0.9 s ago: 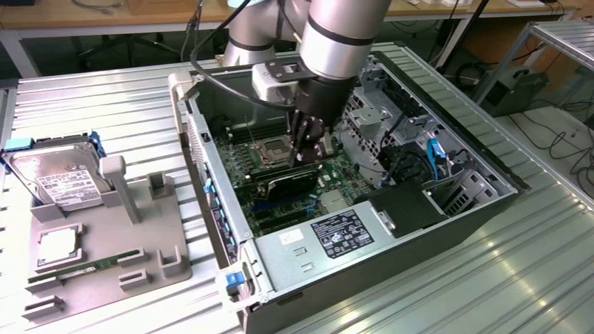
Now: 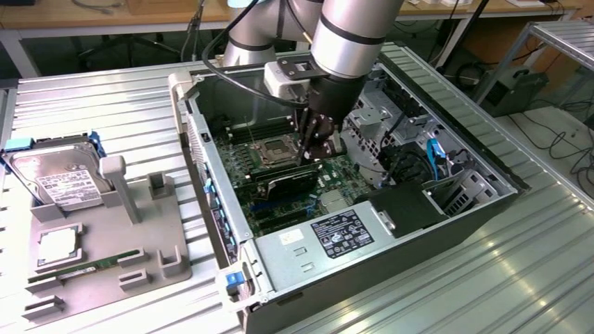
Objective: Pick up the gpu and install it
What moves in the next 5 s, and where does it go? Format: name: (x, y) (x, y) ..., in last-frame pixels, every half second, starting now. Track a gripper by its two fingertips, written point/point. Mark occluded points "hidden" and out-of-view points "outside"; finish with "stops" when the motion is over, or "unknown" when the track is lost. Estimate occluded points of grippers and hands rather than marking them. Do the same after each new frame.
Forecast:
black robot gripper: (310, 162)/(308, 159) (310, 162)/(308, 159) (307, 163)/(305, 160) (298, 166)/(297, 162) (290, 169)/(288, 165) (283, 172)/(281, 168) (276, 175)/(275, 171) (274, 175)/(272, 172) (275, 174)/(273, 170) stops

